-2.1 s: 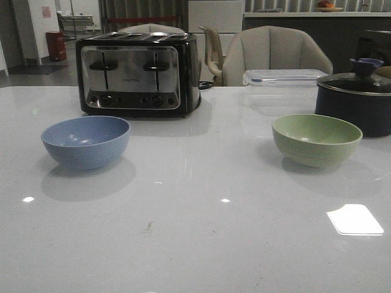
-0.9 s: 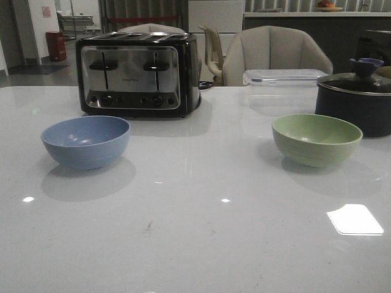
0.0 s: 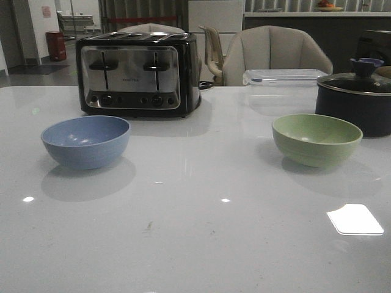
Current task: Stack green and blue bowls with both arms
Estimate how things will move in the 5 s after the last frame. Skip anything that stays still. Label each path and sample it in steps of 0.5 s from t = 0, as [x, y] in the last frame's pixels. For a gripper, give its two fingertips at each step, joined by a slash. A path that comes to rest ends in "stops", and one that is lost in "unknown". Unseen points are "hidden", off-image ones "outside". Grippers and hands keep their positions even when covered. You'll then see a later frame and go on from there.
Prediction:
green bowl: [317, 140] [317, 140] [317, 140] [315, 140] [305, 132] [267, 88] [204, 158] [193, 185] stops
robot's left gripper: outside outside outside outside outside outside outside outside outside outside outside/[26, 89]
robot's right gripper: outside outside outside [336, 133]/[378, 138] [343, 143]/[355, 144] [298, 83]/[309, 83] [218, 151]/[228, 148] [208, 149]/[232, 143] [239, 47]/[269, 41] [381, 42]/outside [389, 38]/outside

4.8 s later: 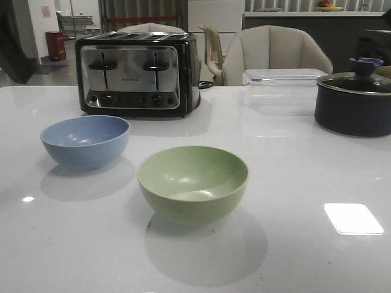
blue bowl: [86, 142] [86, 142] [85, 142] [81, 87] [148, 74] [186, 142] [192, 162] [192, 165] stops
robot's left gripper: outside/[14, 87] [17, 112]/[54, 116] [53, 146]/[71, 147] [49, 98]/[56, 98] [116, 55]/[124, 56] [162, 133]/[168, 135] [159, 145]/[181, 151] [120, 15]/[149, 14] outside outside outside
robot's right gripper: [389, 38]/outside [389, 38]/outside [389, 38]/outside [389, 38]/outside [389, 38]/outside [389, 38]/outside [389, 38]/outside [386, 33]/outside [390, 39]/outside outside outside

